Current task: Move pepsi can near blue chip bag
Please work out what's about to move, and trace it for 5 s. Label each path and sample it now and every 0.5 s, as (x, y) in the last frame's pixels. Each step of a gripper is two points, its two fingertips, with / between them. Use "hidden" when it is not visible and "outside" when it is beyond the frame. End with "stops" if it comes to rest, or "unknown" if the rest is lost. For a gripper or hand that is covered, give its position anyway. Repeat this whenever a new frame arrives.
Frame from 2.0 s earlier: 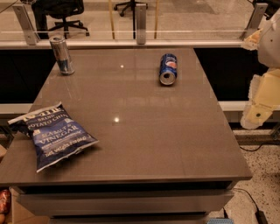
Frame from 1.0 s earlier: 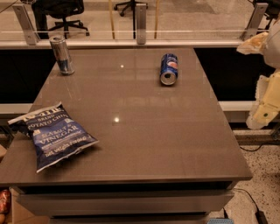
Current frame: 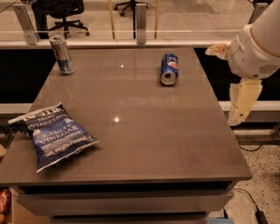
robot gripper: (206, 52)/(232, 124) (193, 49)/(223, 118) (182, 45)/(217, 110) (172, 46)/(214, 104) (165, 48)/(212, 99) (160, 51)/(210, 95) (155, 53)/(208, 91) (152, 54)/(203, 91) (152, 56)/(202, 91) (154, 56)/(203, 92) (155, 58)/(204, 92)

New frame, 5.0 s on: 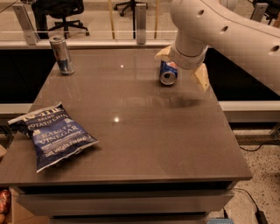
blue pepsi can: (168, 69) (168, 69) (168, 69) (168, 69) (168, 69) (172, 69) (173, 69) (172, 67) (168, 63) (160, 56) (149, 54)
robot gripper: (155, 58)/(204, 92) (155, 58)/(206, 89) (154, 58)/(205, 87) (153, 59)/(201, 86) (153, 62)/(196, 85) (159, 68)/(187, 82) (161, 70)/(185, 81) (159, 69)/(183, 79) (155, 65)/(180, 75) (145, 60)/(172, 70) (133, 57)/(160, 68)

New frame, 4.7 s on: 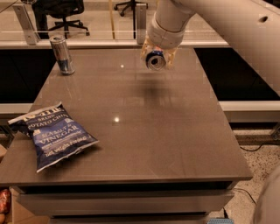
blue pepsi can: (157, 54) (145, 53) (138, 54) (134, 55) (123, 59) (109, 66) (95, 74) (86, 84) (80, 95) (78, 104) (80, 110)
robot gripper: (142, 58)/(169, 68) (129, 57)/(156, 68) (122, 58)/(149, 69) (118, 59)/(146, 70) (107, 63)/(136, 74) (93, 69)/(124, 80) (79, 77)/(110, 89) (69, 85)/(100, 99) (63, 96)/(95, 110) (60, 106)/(92, 119) (64, 113)/(94, 126)

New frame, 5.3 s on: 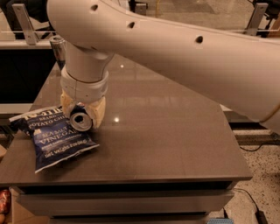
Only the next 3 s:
blue pepsi can: (82, 112) (86, 112) (89, 112) (90, 111) (90, 111) (93, 110) (103, 110)
robot gripper: (66, 115)/(96, 128) (70, 116)/(101, 128) (73, 116)/(104, 128) (74, 116)/(104, 128) (75, 115)/(104, 127) (69, 111)/(108, 127) (53, 99)/(122, 126)

